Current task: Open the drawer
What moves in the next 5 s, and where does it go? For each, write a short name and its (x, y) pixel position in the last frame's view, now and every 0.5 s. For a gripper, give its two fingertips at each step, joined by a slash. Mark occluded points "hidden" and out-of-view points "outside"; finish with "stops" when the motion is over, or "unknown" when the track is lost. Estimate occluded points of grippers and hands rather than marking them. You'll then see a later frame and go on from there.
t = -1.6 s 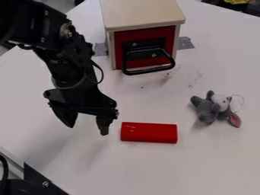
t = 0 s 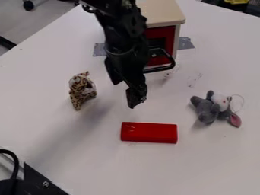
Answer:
red-fronted wooden drawer: (142, 37) (142, 37) (142, 37) (142, 37) (142, 37) (142, 38) (143, 42) (145, 50) (147, 57) (149, 63) (150, 69)
black robot gripper: (115, 85)/(131, 108) (128, 77)/(141, 99) (140, 70)/(151, 93) (151, 66)/(158, 89) (146, 76)/(157, 100) (151, 79)/(157, 92) (155, 79)/(157, 86) (158, 83)/(160, 91) (159, 95)/(162, 103) (160, 109)/(163, 117) (161, 115)/(167, 127)

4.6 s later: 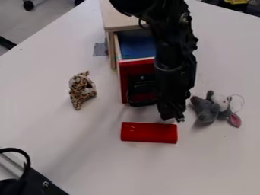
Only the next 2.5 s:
red-fronted wooden drawer: (149, 65) (150, 69) stops
black robot gripper: (160, 112)/(164, 120) (161, 115)/(167, 128) (162, 107)/(172, 130) (150, 96)/(166, 121) (128, 88)/(150, 112) (110, 81)/(137, 105)

